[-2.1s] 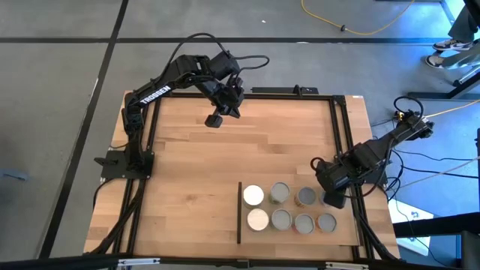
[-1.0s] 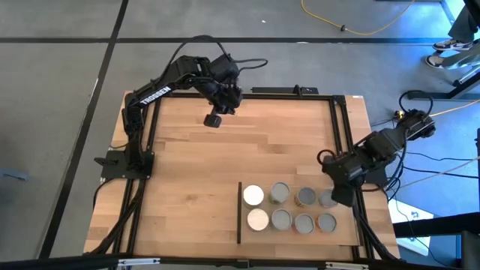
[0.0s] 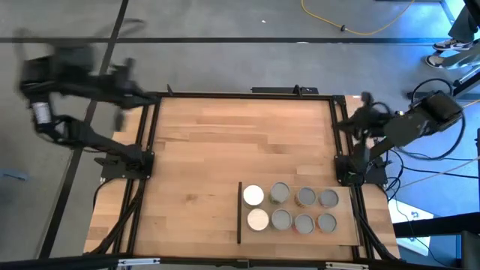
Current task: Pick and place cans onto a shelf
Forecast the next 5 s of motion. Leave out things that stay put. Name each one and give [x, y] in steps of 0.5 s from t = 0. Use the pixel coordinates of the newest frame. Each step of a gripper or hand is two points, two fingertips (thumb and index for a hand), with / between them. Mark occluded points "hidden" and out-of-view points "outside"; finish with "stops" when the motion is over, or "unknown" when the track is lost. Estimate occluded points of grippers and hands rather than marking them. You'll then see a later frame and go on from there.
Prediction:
can with pink and blue label: [328, 199] [328, 199] [328, 199] [328, 199] [328, 199] [328, 199] [328, 199] [328, 199] [324, 199] [320, 200] [317, 204]
robot's left gripper: [162, 102]/[162, 102] [77, 99]/[77, 99] [61, 111]/[61, 111] [62, 116]/[62, 116] [71, 120]/[71, 120] [87, 120]/[87, 120] [150, 125]/[150, 125] [174, 140]/[174, 140] [181, 146]/[181, 146] stops
robot's right gripper: [331, 128]/[331, 127] [352, 109]/[352, 109] [358, 106]/[358, 106] [353, 115]/[353, 114] [350, 118]/[350, 118] [345, 122]/[345, 122] [325, 142]/[325, 142] [314, 166]/[314, 166] [309, 174]/[309, 174] [308, 172]/[308, 171] [311, 166]/[311, 166]

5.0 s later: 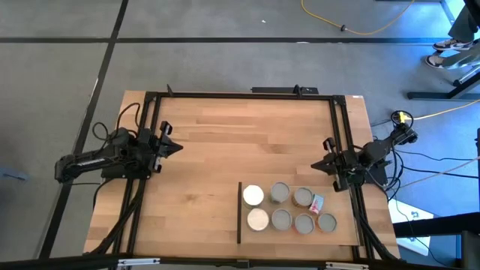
robot's right gripper: [311, 166]/[311, 166] [311, 166]/[311, 166] [312, 161]/[311, 160] [319, 147]/[319, 147] [326, 163]/[326, 163] [325, 176]/[325, 173] [332, 197]/[331, 194] [330, 214]/[329, 211] [337, 203]/[337, 203] [338, 192]/[338, 192] [335, 192]/[334, 190]

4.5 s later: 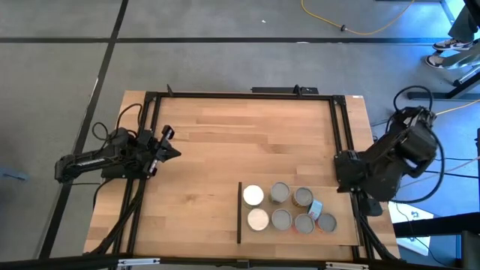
robot's right gripper: [338, 192]/[338, 192] [335, 192]/[334, 190] [327, 194]/[326, 192] [326, 196]/[325, 192] [325, 208]/[323, 202] [323, 210]/[321, 204] [322, 210]/[321, 204] [321, 212]/[319, 206] [319, 210]/[318, 204] stops

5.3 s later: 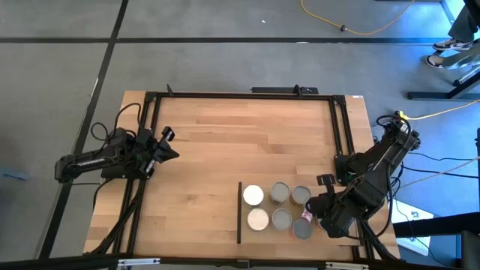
round orange object: hidden hidden hidden hidden hidden hidden hidden hidden hidden [82, 32] [41, 95]
robot's right gripper: [318, 207]/[318, 207] [326, 205]/[326, 205] [332, 202]/[332, 202] [328, 202]/[328, 201] [327, 204]/[327, 200] [324, 213]/[323, 208] [325, 212]/[325, 207] [327, 204]/[328, 199] [331, 208]/[332, 203] [330, 210]/[331, 206] [327, 219]/[328, 214]

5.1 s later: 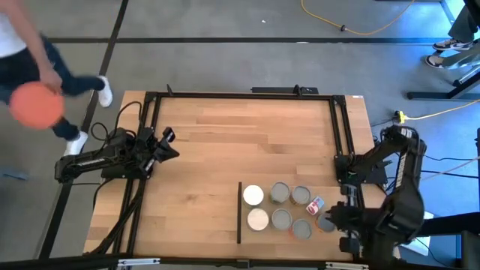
can with pink and blue label: [315, 205] [315, 205] [315, 205] [315, 205] [315, 205] [313, 204] [313, 204] [313, 203] [312, 202] [310, 198] [307, 196]
grey-lidded can with brown label: [300, 196] [300, 196] [300, 196] [300, 196] [300, 196] [300, 195] [300, 195] [299, 195] [299, 194] [297, 190] [296, 187]
round orange object: [37, 105] [58, 150] hidden hidden hidden hidden hidden hidden hidden hidden hidden
person's hand: [47, 87]/[58, 94] [48, 132]/[62, 133] outside outside outside outside outside outside outside outside outside
robot's right gripper: [326, 218]/[326, 213] [322, 214]/[322, 209] [322, 215]/[322, 210] [322, 213]/[322, 209] [321, 214]/[321, 210] [321, 211]/[320, 207] [321, 212]/[320, 208] [319, 210]/[318, 207] [318, 207]/[317, 204] [316, 203]/[315, 200] [313, 200]/[312, 197]

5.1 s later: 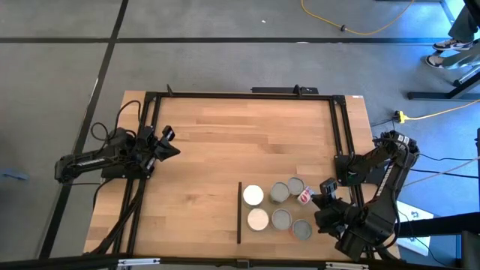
robot's right gripper: [313, 200]/[312, 197] [312, 198]/[312, 197] [313, 201]/[313, 201] [315, 205]/[315, 205] [313, 203]/[313, 203] [304, 186]/[304, 186] [302, 164]/[302, 164] [297, 157]/[297, 157] [295, 163]/[295, 163] [291, 172]/[291, 172] [292, 180]/[292, 180]

